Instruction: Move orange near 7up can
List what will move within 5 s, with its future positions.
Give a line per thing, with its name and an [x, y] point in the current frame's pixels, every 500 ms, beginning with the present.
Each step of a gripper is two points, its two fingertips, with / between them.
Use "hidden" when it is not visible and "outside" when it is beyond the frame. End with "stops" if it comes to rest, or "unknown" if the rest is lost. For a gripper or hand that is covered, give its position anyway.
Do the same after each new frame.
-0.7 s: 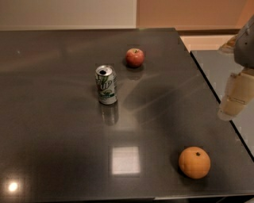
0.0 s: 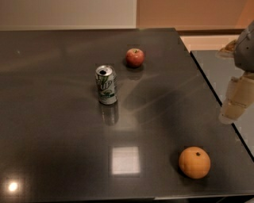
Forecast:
orange: [194, 163] [194, 163] [194, 163] [194, 163] [194, 163] [194, 163] [190, 157] [184, 146] [168, 134] [148, 121] [136, 109]
robot gripper: [217, 55]/[224, 121] [216, 73]/[235, 143] [215, 92]/[245, 165] [204, 106]/[242, 183] [191, 114]/[233, 194] [179, 123]/[217, 195] [178, 139]/[194, 174] [172, 131]/[186, 162] [157, 119]/[169, 148] [137, 108]/[148, 135] [126, 97]/[135, 122]

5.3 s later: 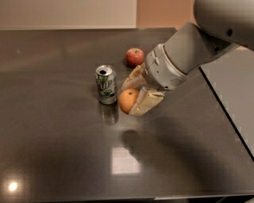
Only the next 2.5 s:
orange: [131, 102] [131, 97] [130, 97] [131, 98] [131, 96] [130, 94]
robot gripper: [122, 89]/[130, 114] [123, 86]/[129, 108] [123, 86]/[128, 107] [124, 87]/[129, 108] [124, 85]/[128, 106] [124, 83]/[127, 104]

